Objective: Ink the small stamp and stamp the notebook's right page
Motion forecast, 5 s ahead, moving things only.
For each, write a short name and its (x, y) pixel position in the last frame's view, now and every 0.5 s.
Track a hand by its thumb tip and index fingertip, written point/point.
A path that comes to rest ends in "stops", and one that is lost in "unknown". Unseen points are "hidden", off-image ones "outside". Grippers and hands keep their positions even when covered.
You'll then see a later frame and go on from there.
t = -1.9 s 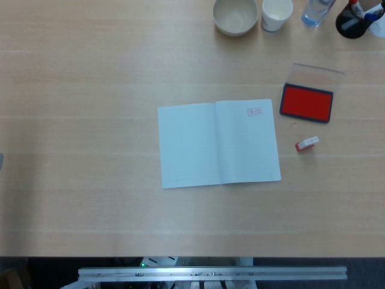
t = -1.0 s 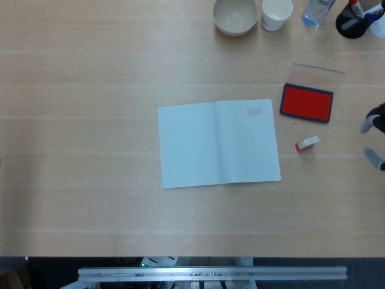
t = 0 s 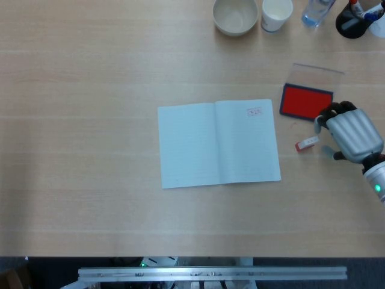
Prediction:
small red and white stamp: (307, 144) (307, 144) (307, 144) (306, 143) (312, 131) (326, 111) (320, 110) (318, 110) stops
right robot hand: (324, 148)/(318, 132) (317, 147)/(311, 132) (312, 147)/(307, 136) (311, 146)/(308, 138) (317, 134)/(317, 126) (330, 115)/(330, 106) (323, 114)/(324, 105) (320, 114)/(321, 105) stops

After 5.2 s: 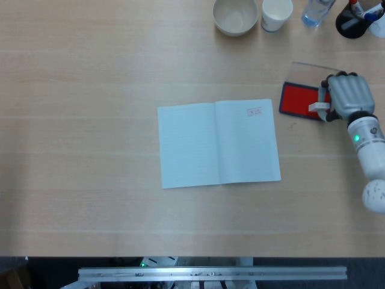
small red and white stamp: (318, 107) (318, 108) (314, 107) (286, 118) (267, 126) (262, 127) (259, 128) (260, 127) (261, 127) (268, 126) (290, 129)
right robot hand: (321, 111)/(321, 102) (320, 112)/(321, 103) (317, 110)/(318, 101) (291, 121)/(290, 113) (272, 129)/(270, 120) (266, 129)/(264, 121) (263, 129)/(261, 122) (263, 129)/(262, 122) (264, 129)/(263, 122) (272, 128)/(271, 120) (294, 133)/(293, 124)

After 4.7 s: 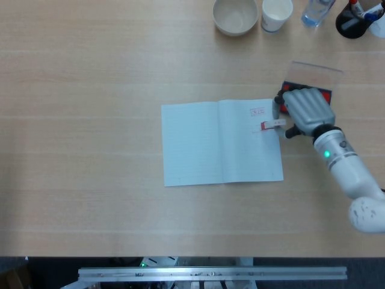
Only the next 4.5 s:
small red and white stamp: (273, 125) (301, 132) (306, 134) (310, 136) stops
right robot hand: (277, 128)/(276, 119) (305, 137)/(304, 128) (310, 138)/(309, 129) (313, 140)/(313, 131) (314, 138)/(314, 128) (314, 137)/(313, 128) (313, 137)/(312, 128) (314, 137)/(311, 128) (317, 136)/(313, 124) (320, 135)/(315, 120)

